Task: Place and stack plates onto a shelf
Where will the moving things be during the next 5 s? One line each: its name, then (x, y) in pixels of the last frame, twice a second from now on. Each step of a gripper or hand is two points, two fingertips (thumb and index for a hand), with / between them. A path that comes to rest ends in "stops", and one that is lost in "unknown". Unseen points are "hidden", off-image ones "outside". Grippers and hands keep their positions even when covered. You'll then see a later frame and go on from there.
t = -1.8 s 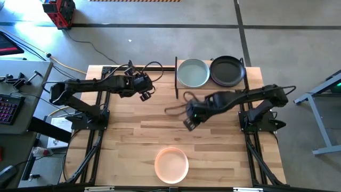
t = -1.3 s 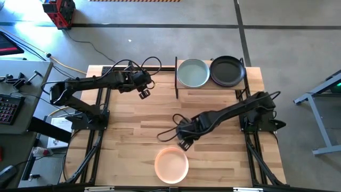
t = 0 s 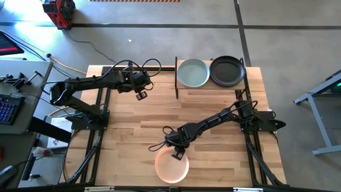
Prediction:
pink plate: (172, 165) (176, 154) (181, 143) (185, 124) (188, 93) (191, 71) (193, 61) (192, 62) (193, 66) (193, 70) (192, 71)
robot's right gripper: (180, 152)/(182, 147) (183, 147)/(183, 147) (186, 132)/(186, 132) (190, 112)/(190, 112) (199, 84)/(199, 84) (205, 66)/(205, 66) (208, 63)/(208, 63) (210, 56)/(210, 56) (210, 62)/(210, 62) (207, 67)/(207, 67) (206, 67)/(206, 67)

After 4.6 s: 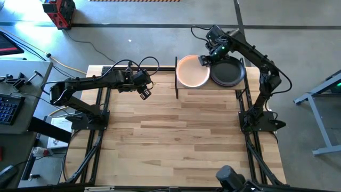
robot's left gripper: (141, 81)/(144, 85) (141, 81)/(144, 85) (141, 81)/(144, 85) (141, 81)/(144, 85) (141, 81)/(144, 85) (141, 81)/(144, 85) (136, 86)/(140, 89) (131, 88)/(134, 92) (128, 93)/(130, 96) (129, 98)/(130, 101) (129, 99)/(130, 103)
robot's right gripper: (207, 67)/(207, 67) (205, 67)/(206, 66) (205, 62)/(208, 61) (204, 70)/(207, 69) (204, 79)/(207, 78) (200, 71)/(203, 70) (198, 73)/(200, 71) (198, 80)/(199, 77) (197, 91)/(199, 89) (193, 93)/(195, 92) (195, 88)/(197, 87)

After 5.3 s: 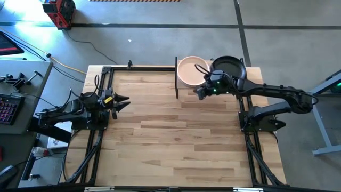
human hand: outside outside outside outside outside outside outside outside (1, 176)/(8, 172) (2, 168)/(12, 166) (2, 172)/(11, 171)
robot's right gripper: (193, 90)/(195, 89) (198, 93)/(199, 91) (208, 102)/(208, 99) (215, 103)/(215, 101) stops

